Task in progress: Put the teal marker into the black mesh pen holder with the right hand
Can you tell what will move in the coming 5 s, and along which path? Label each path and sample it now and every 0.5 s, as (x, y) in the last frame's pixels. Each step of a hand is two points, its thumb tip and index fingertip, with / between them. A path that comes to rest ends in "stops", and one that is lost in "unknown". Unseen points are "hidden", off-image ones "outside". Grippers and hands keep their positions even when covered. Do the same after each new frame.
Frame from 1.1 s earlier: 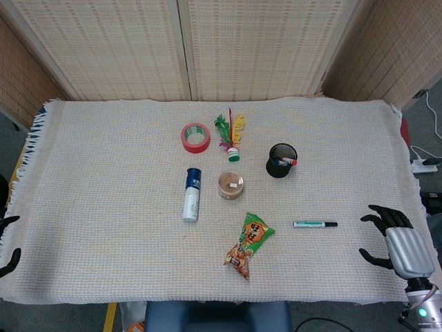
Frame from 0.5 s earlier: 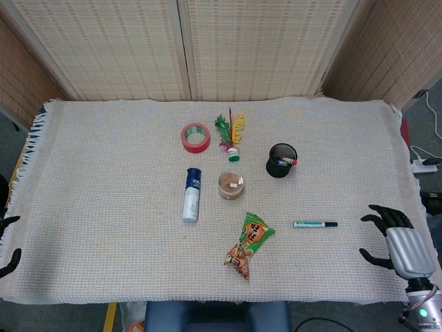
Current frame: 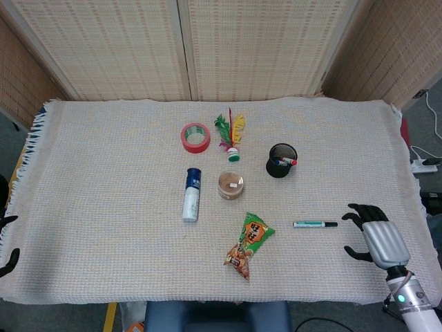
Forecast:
teal marker: (315, 224) (315, 224) (315, 224) (315, 224) (314, 224) (312, 222) (304, 206) (289, 169) (283, 147) (284, 149) (286, 159)
right robot hand: (345, 247)/(342, 219) (325, 236)/(321, 213) (317, 236)/(310, 212) (310, 232)/(305, 213) (303, 229)/(301, 216) (299, 224)/(300, 216) (291, 206)/(297, 199) (280, 169)/(288, 159) (276, 144)/(286, 135) (279, 144)/(286, 137) (284, 153)/(285, 144)

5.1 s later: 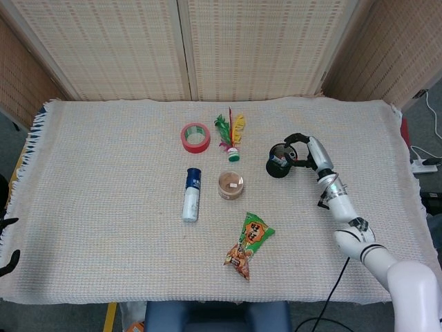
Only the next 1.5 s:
right robot hand: (285, 154)/(285, 146) (284, 147)/(280, 131) (335, 191)/(332, 180) (360, 221)/(358, 213)

